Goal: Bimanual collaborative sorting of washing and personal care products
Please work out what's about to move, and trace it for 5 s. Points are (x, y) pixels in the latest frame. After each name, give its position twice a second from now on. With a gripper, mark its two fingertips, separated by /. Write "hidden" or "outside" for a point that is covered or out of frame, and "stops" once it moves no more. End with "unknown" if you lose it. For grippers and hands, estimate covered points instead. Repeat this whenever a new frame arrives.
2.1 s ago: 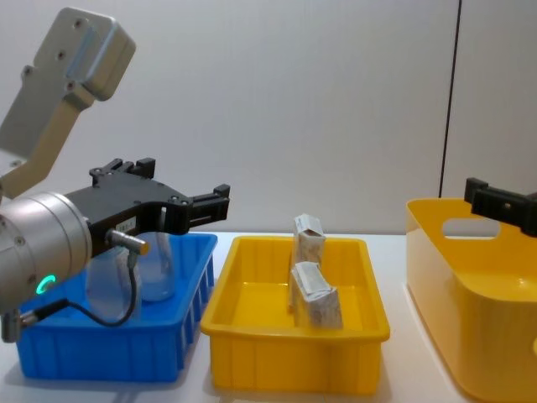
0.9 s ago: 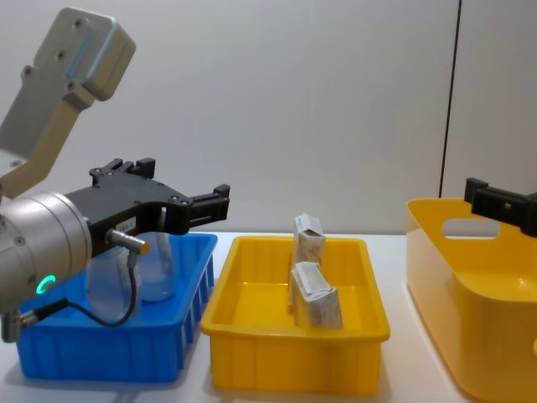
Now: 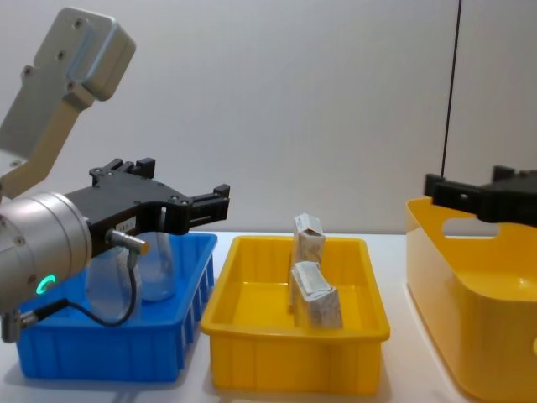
white patterned carton: (315, 314) (315, 314) (315, 314) (315, 314) (315, 314) (321, 312) (334, 267) (361, 207) (441, 148) (534, 130) hidden
left gripper: (148, 167)/(224, 200) (148, 167)/(224, 200) (148, 167)/(224, 200) (148, 167)/(224, 200) (148, 167)/(224, 200) (148, 167)/(224, 200) (148, 167)/(224, 200) (148, 167)/(224, 200) (144, 165)/(220, 197) (123, 157)/(199, 186) (94, 156)/(170, 181)
right gripper: (430, 186)/(500, 176) (361, 196)/(425, 191) (314, 225)/(373, 224) (288, 259)/(345, 251) (284, 288)/(338, 273) (305, 293)/(323, 284) (324, 246)/(341, 239) (355, 187)/(372, 181) (435, 134)/(450, 128) (532, 119)/(535, 115) outside

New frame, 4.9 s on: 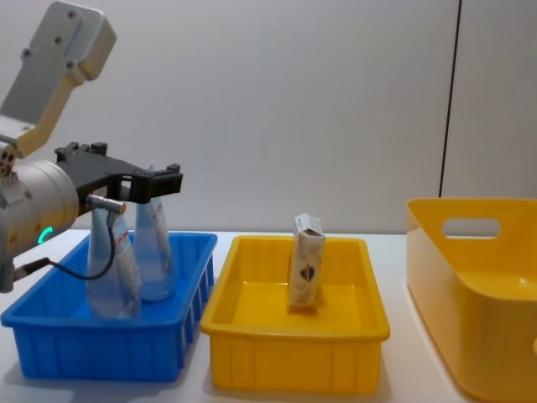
blue and white cosmetic tube: (113, 265) (113, 265) (113, 265) (113, 265) (108, 264) (114, 249) (119, 234) (144, 167) (187, 119) (249, 91) (297, 83)
left gripper: (101, 151)/(176, 177) (66, 174)/(144, 195) (50, 209)/(128, 221) (65, 221)/(138, 228) (106, 236)/(130, 239) (111, 222)/(133, 225) (117, 208)/(137, 210) (137, 142)/(159, 145) (177, 93)/(199, 96) (240, 63)/(262, 65) (290, 50)/(313, 53)
right gripper: outside outside outside outside outside outside outside outside outside (479, 164)/(529, 145) (410, 167)/(475, 141)

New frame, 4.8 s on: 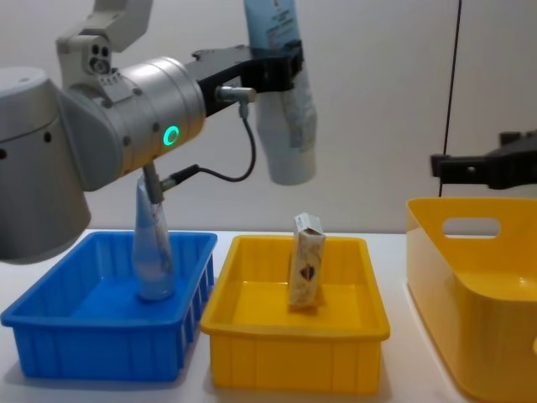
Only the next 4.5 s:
blue and white cosmetic tube: (282, 84) (320, 81) (331, 81) (337, 81) (339, 81) (348, 84) (364, 87) (379, 91) (460, 99) (506, 237)
left gripper: (274, 53)/(297, 55) (314, 45)/(336, 49) (326, 44)/(348, 47) (332, 42)/(355, 46) (334, 42)/(357, 45) (327, 41)/(364, 46) (314, 40)/(375, 46) (302, 39)/(386, 47) stops
right gripper: (435, 166)/(504, 143) (373, 167)/(432, 138) (342, 159)/(396, 126) (325, 154)/(376, 119) (320, 148)/(369, 116) (331, 143)/(373, 117) (354, 139)/(385, 120) (376, 134)/(397, 123) (455, 143)/(476, 133) (524, 176)/(535, 160)

